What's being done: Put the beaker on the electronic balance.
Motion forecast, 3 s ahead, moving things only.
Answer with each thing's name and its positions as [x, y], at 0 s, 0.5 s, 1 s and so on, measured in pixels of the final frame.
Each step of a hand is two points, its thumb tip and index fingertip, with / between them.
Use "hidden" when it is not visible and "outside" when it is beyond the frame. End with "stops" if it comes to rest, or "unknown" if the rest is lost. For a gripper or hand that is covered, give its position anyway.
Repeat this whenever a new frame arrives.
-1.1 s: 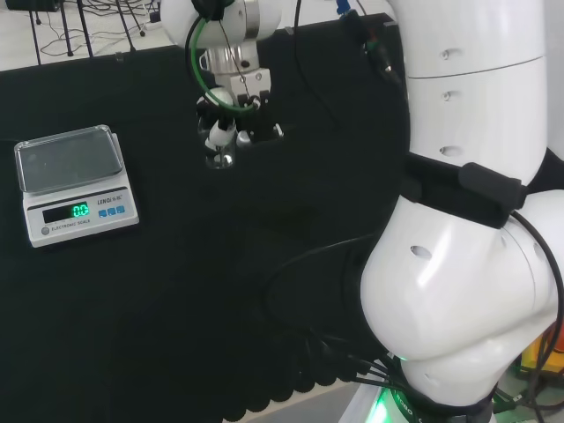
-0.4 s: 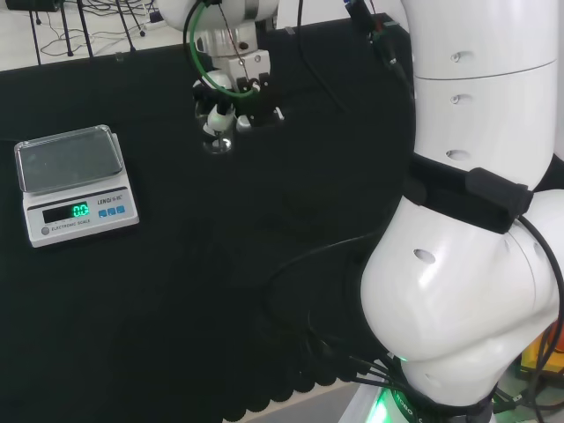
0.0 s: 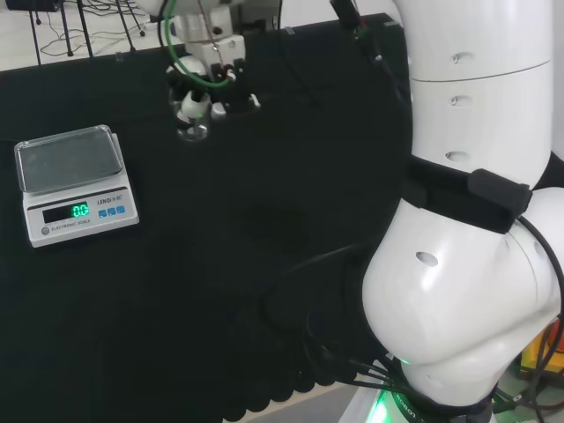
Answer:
clear glass beaker: [190, 122] [147, 109] [107, 109] [89, 127] [86, 138] [86, 146] [86, 148]
five-fingered robot hand: [183, 124]/[177, 105] [140, 112]/[133, 93] [100, 112]/[93, 93] [81, 129]/[73, 112] [76, 141]/[68, 123] [76, 147]/[68, 129] [77, 149]/[69, 130]

